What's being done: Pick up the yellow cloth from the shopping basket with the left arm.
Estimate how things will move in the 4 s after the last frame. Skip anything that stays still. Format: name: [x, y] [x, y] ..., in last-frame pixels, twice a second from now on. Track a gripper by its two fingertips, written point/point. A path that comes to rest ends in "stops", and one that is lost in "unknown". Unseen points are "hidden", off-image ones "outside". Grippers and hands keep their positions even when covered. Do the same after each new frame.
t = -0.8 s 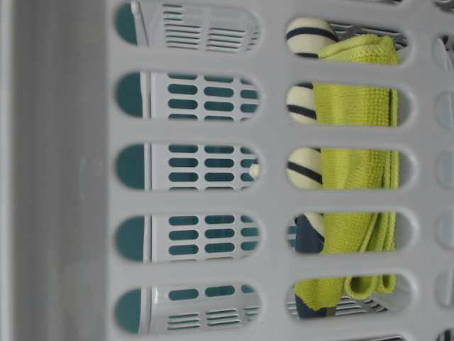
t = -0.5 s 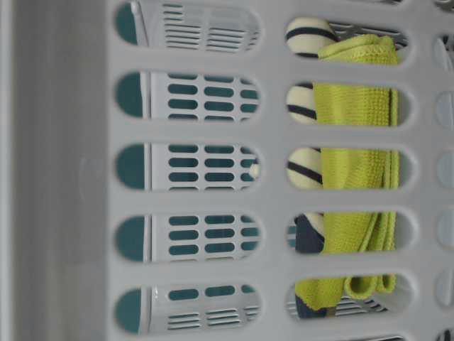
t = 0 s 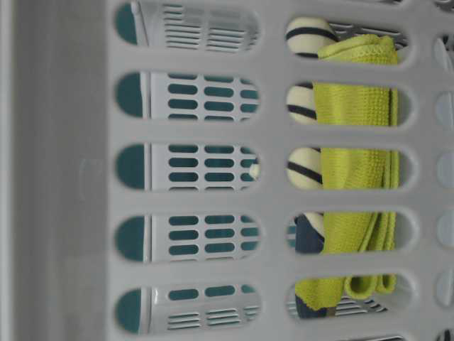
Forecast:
yellow cloth: [356, 172] [356, 172] [357, 173] [323, 178] [221, 174] [93, 164] [112, 191] [131, 219] [145, 240]
black robot gripper: outside [273, 175]/[273, 189] [344, 175]/[344, 189] [291, 172]/[291, 185] outside outside outside outside outside

